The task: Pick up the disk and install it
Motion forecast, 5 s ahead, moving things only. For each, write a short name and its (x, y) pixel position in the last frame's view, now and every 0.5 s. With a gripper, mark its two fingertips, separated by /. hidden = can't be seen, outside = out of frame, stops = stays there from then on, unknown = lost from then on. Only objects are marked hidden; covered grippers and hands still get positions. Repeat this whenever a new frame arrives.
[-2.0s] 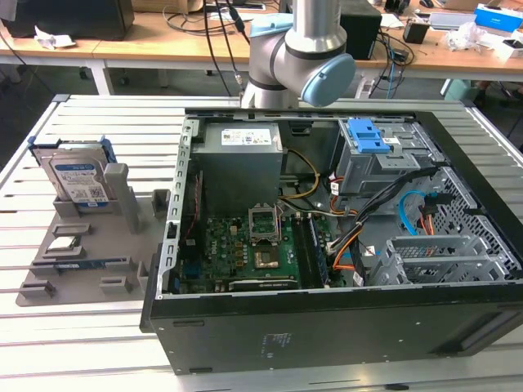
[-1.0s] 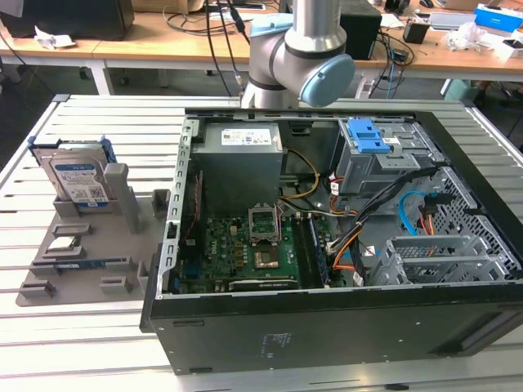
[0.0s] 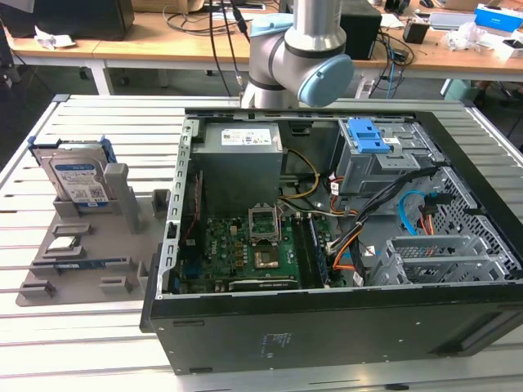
black two-finger gripper: (0, 117)/(10, 99) (3, 116)/(19, 97) (8, 116)/(27, 97) (15, 117)/(33, 97) (18, 119)/(36, 100) (21, 122)/(39, 102) (23, 124)/(41, 104) (26, 127)/(44, 107) (28, 130)/(46, 109) (30, 133)/(47, 111) (32, 134)/(49, 114)

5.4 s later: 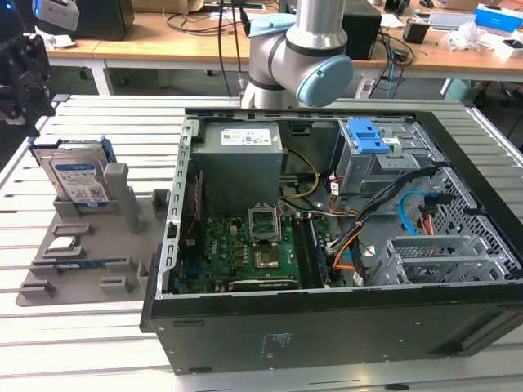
black two-finger gripper: (33, 136)/(50, 115) (35, 138)/(51, 117) (37, 141)/(54, 120) (40, 146)/(57, 124) (44, 150)/(60, 129) (47, 154)/(63, 133) (51, 157)/(65, 138) (54, 161)/(68, 143) (57, 165)/(70, 148) (61, 170)/(70, 154) (64, 174)/(71, 160)

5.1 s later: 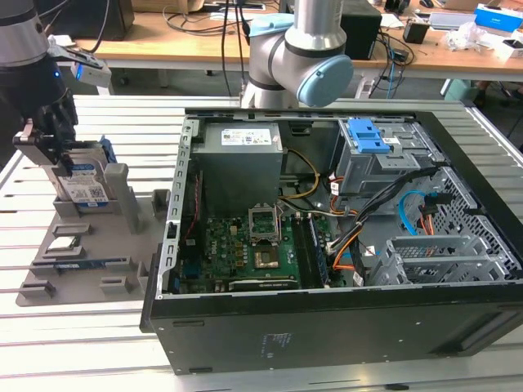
hard disk in blue caddy: (78, 175) (79, 174) (79, 174) (79, 173) (79, 172) (77, 164) (74, 156) (72, 148) (69, 140) (67, 133) (64, 125)
black two-finger gripper: (65, 175)/(71, 161) (65, 174)/(71, 160) (65, 173)/(71, 160) (66, 172)/(71, 160) (66, 171)/(71, 159) (62, 163)/(68, 151) (59, 154)/(64, 142) (55, 146)/(61, 133) (51, 137)/(57, 125) (47, 128)/(54, 116) (43, 120)/(50, 108)

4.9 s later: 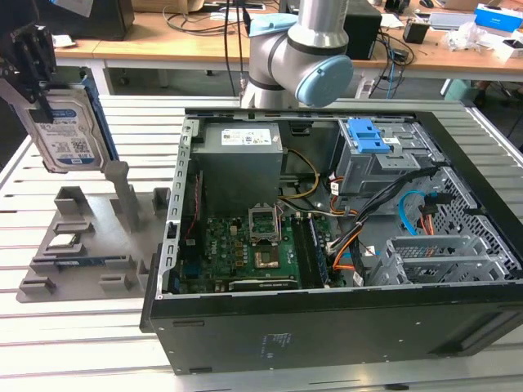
hard disk in blue caddy: (65, 127) (62, 120) (59, 113) (56, 106) (53, 99) (50, 91) (48, 84) (46, 76) (43, 68) (41, 57) (38, 48)
black two-finger gripper: (43, 122)/(51, 109) (40, 114)/(47, 102) (37, 106)/(44, 94) (34, 99)/(41, 87) (30, 91)/(38, 79) (27, 84)/(34, 72) (24, 76)/(31, 64) (20, 68)/(27, 56) (16, 58)/(23, 47) (11, 46)/(19, 35) (7, 36)/(15, 25)

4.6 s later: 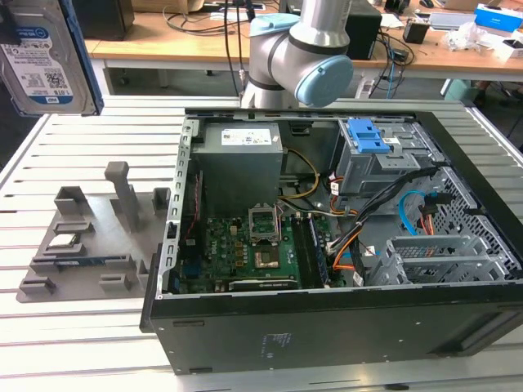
hard disk in blue caddy: (40, 55) (37, 47) (35, 38) (32, 30) (31, 27) (33, 26) (38, 26) (54, 26) (73, 26) (91, 26) (107, 26)
black two-finger gripper: (10, 43)/(18, 33) (7, 34)/(15, 24) (3, 25)/(12, 14) (1, 14)/(8, 4) (0, 11)/(7, 2) (1, 10)/(9, 1) (5, 10)/(14, 1) (22, 10)/(31, 1) (43, 11)/(50, 1) (63, 12)/(70, 2) (81, 12)/(87, 2)

